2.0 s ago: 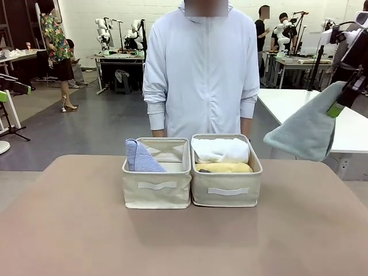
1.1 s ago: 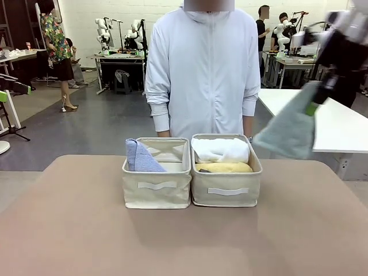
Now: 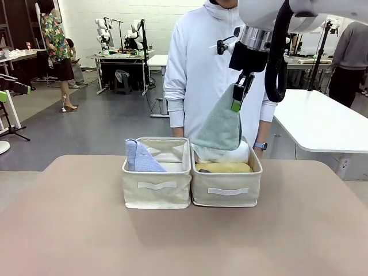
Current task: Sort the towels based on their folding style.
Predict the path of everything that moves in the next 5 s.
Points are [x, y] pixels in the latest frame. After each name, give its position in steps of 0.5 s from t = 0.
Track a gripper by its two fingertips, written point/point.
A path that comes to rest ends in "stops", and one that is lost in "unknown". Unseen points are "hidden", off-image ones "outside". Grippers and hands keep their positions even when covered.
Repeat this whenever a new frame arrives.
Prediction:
green triangle-folded towel: [221, 122] [199, 108] [179, 113] [174, 120] [174, 121] [173, 126] [173, 130] [173, 132] [173, 133] [173, 137] [172, 142]
robot's right gripper: [236, 110]/[235, 111] [214, 95]/[213, 96] [191, 102]/[190, 103] [186, 108]/[185, 109] [186, 109]/[185, 110] [185, 115]/[184, 116] [184, 119]/[183, 120] [185, 120]/[184, 121] [185, 122]/[184, 122] [186, 127]/[185, 127] [184, 131]/[183, 132]

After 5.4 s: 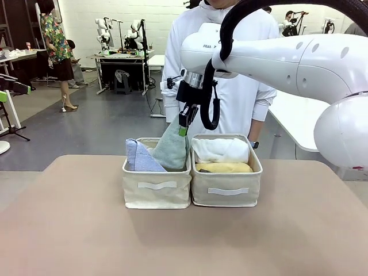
green triangle-folded towel: [171, 146] [171, 152] [170, 158] stops
robot's right gripper: [183, 134]/[182, 135] [181, 143]/[181, 144] [181, 147]/[180, 148] [183, 151]/[178, 155] [182, 152]/[177, 156] [184, 150]/[177, 155] [195, 119]/[186, 124] [247, 118]/[237, 125] [273, 130]/[263, 139] [268, 132]/[259, 140] [290, 103]/[293, 111]

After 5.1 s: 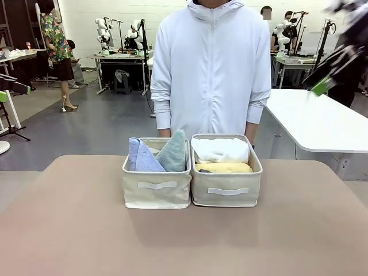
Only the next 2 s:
robot's right gripper: [304, 89]/[309, 97] [329, 90]/[342, 97] [367, 79]/outside [357, 87]/outside [358, 86]/outside

